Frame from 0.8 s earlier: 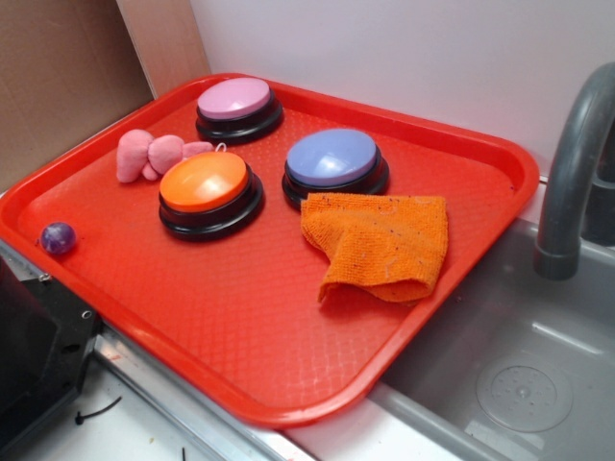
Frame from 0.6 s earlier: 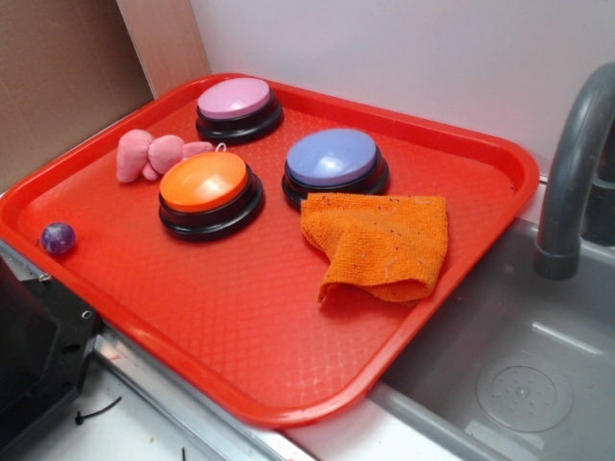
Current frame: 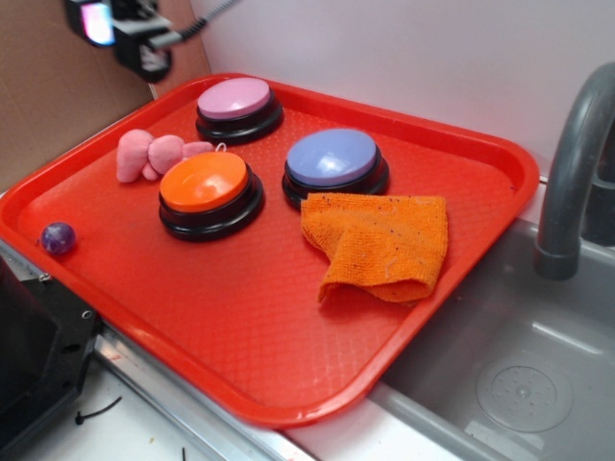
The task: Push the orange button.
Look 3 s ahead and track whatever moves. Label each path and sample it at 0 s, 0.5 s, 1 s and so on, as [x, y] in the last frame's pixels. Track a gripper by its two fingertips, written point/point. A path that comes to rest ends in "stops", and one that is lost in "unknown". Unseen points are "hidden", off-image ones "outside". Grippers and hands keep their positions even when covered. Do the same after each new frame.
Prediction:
robot's right gripper: [110, 47]/[154, 72] [175, 130]/[206, 159] [208, 153]/[235, 182] [212, 154]/[240, 189] [188, 121]/[215, 156] [172, 107]/[197, 142] [158, 88]/[184, 122]

